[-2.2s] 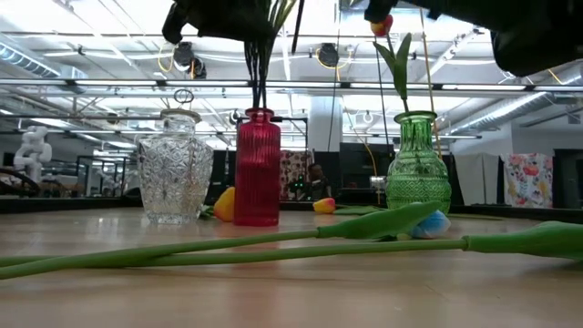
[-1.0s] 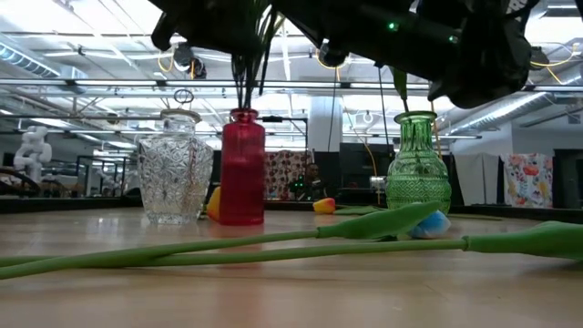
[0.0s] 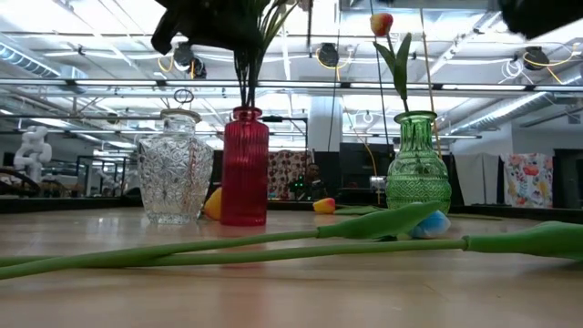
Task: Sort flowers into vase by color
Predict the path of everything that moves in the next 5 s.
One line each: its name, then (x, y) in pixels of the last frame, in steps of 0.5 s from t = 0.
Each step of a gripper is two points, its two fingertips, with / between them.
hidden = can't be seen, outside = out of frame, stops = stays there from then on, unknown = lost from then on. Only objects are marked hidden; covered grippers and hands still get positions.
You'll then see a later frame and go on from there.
red ribbed glass vase: (245, 169) (265, 169) (273, 169) (278, 169) (276, 169) (276, 169) (277, 169) (280, 169) (273, 169) stops
pale flower bunch with grassy stems: (255, 51) (271, 52) (275, 52) (278, 53) (277, 53) (277, 53) (276, 53) stops
robot's left gripper: (255, 49)/(262, 44) (269, 48)/(276, 43) (274, 47)/(281, 42) (277, 52)/(285, 47) (277, 53)/(285, 48) (276, 53)/(284, 48) (277, 53)/(285, 48) (275, 57)/(283, 52) (276, 57)/(283, 53) (275, 60)/(283, 55) (275, 65)/(282, 61)
robot's right gripper: outside outside outside outside outside outside (277, 21)/(277, 21) (273, 45)/(273, 45) (272, 69)/(274, 72) (275, 70)/(279, 79) (288, 56)/(293, 66)

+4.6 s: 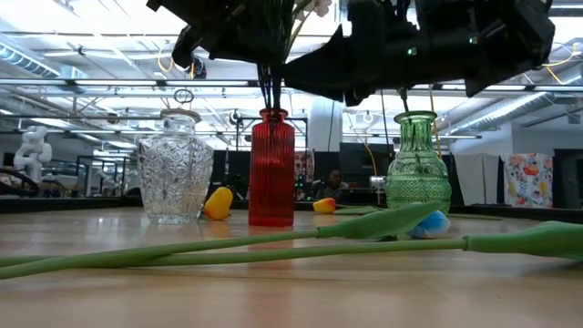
red ribbed glass vase: (271, 169) (270, 169) (269, 168) (268, 168) (266, 168) (264, 168) (258, 168) (248, 168) (243, 168) (241, 168) (257, 168)
pale flower bunch with grassy stems: (275, 56) (275, 58) (275, 59) (274, 59) (273, 59) (272, 59) (267, 59) (257, 59) (252, 60) (252, 61) (264, 63)
robot's left gripper: (275, 60)/(283, 55) (275, 66)/(283, 62) (272, 68)/(286, 61) (269, 70)/(285, 62) (243, 55)/(266, 42) (220, 28)/(232, 5) (213, 10)/outside (218, 59)/(230, 51) (225, 79)/(238, 74) (218, 72)/(229, 69) (224, 72)/(236, 70)
robot's right gripper: (278, 70)/(283, 80) (288, 49)/(293, 59) (288, 40)/(290, 51) (289, 22)/(292, 34) (290, 28)/(291, 32) (290, 32)/(290, 32) (289, 41)/(289, 41) (282, 38)/(282, 38) (266, 41)/(267, 41) (267, 44)/(267, 44) (286, 49)/(286, 49)

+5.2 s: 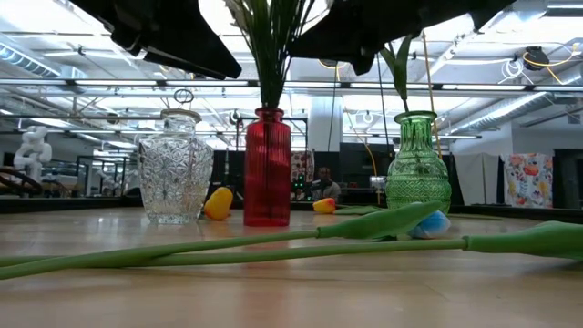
red ribbed glass vase: (268, 169) (268, 169) (270, 169) (272, 169) (275, 169) stops
pale flower bunch with grassy stems: (271, 64) (271, 64) (274, 65) (276, 66) (278, 67) (282, 70) (284, 73) stops
robot's left gripper: (226, 73)/(237, 71) (239, 88)/(252, 90) (250, 111)/(262, 113) (252, 122)/(264, 124) (252, 135)/(264, 139) (258, 130)/(271, 133) (258, 130)/(271, 133) (256, 101)/(268, 98) (238, 32)/(243, 15) outside outside
robot's right gripper: (287, 50)/(287, 50) (287, 52)/(287, 52) (287, 53)/(287, 53) (288, 56)/(288, 56) (289, 61)/(289, 61) (292, 72)/(292, 72) (295, 79)/(296, 80) (296, 72)/(301, 83) (321, 61)/(323, 74) outside outside

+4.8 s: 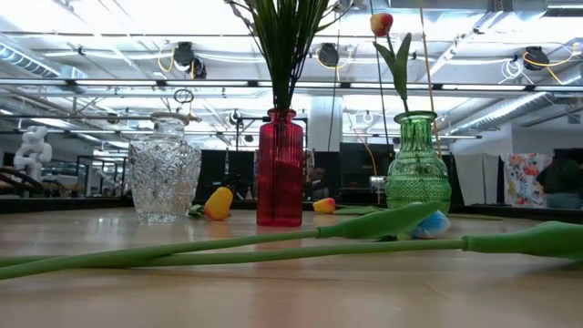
robot's left gripper: outside outside (231, 47)/(242, 44) (237, 31)/(250, 23) (250, 56)/(263, 43) (248, 83)/(265, 78) (250, 96)/(266, 96) (258, 118)/(272, 120) (255, 121)/(267, 126) (256, 123)/(267, 128) (258, 127)/(269, 132)
robot's right gripper: outside outside outside/(431, 6) (456, 109)/(437, 121) (357, 95)/(357, 98) (314, 38)/(318, 44) (298, 64)/(301, 70) (300, 69)/(306, 76) (303, 73)/(309, 80) (296, 56)/(302, 64) (296, 63)/(297, 64)

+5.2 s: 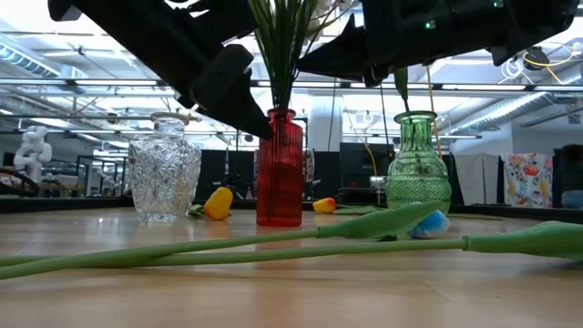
pale flower bunch with grassy stems: (283, 75) (285, 78) (286, 81) (288, 83) (289, 85) (289, 87) stops
red-yellow tulip: (400, 87) (400, 87) (400, 87) (400, 87) (400, 87) (400, 87) (400, 87) (400, 87) (411, 86) (419, 85) (414, 85)
robot's left gripper: (259, 130)/(270, 135) (259, 130)/(270, 136) (260, 131)/(270, 136) (265, 127)/(275, 132) (268, 129)/(278, 134) (268, 129)/(278, 134) (268, 129)/(278, 134) (268, 129)/(277, 134) (257, 83)/(262, 80) (251, 68)/(254, 62) (222, 16)/outside
robot's right gripper: (296, 66)/(296, 67) (296, 71)/(296, 71) (294, 74)/(296, 77) (294, 73)/(296, 76) (292, 87)/(293, 87) (294, 93)/(294, 93) (297, 104)/(297, 104) (298, 91)/(301, 94) (335, 60)/(335, 67) outside outside

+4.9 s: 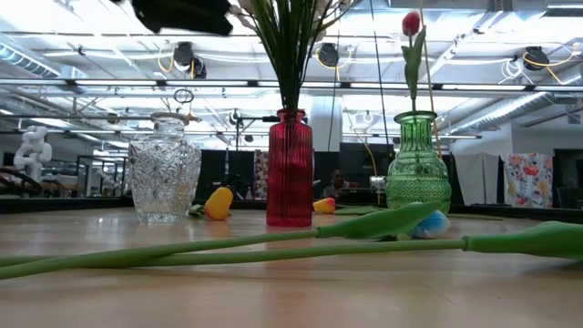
orange-pink tulip: (396, 210) (396, 210) (396, 210) (396, 210) (396, 210) (396, 210) (396, 210) (397, 210) (401, 196) (411, 121) (448, 40)
robot's left gripper: (233, 32)/(229, 14) outside outside outside (183, 13)/(188, 11) stops
robot's right gripper: outside outside/(473, 0) (472, 73)/(472, 75) (442, 97)/(443, 98) (409, 151)/(412, 151) (416, 206)/(417, 208) (412, 214)/(413, 212) (419, 227)/(420, 225) (421, 213)/(421, 213) (410, 128)/(410, 128) (441, 42)/(441, 42)

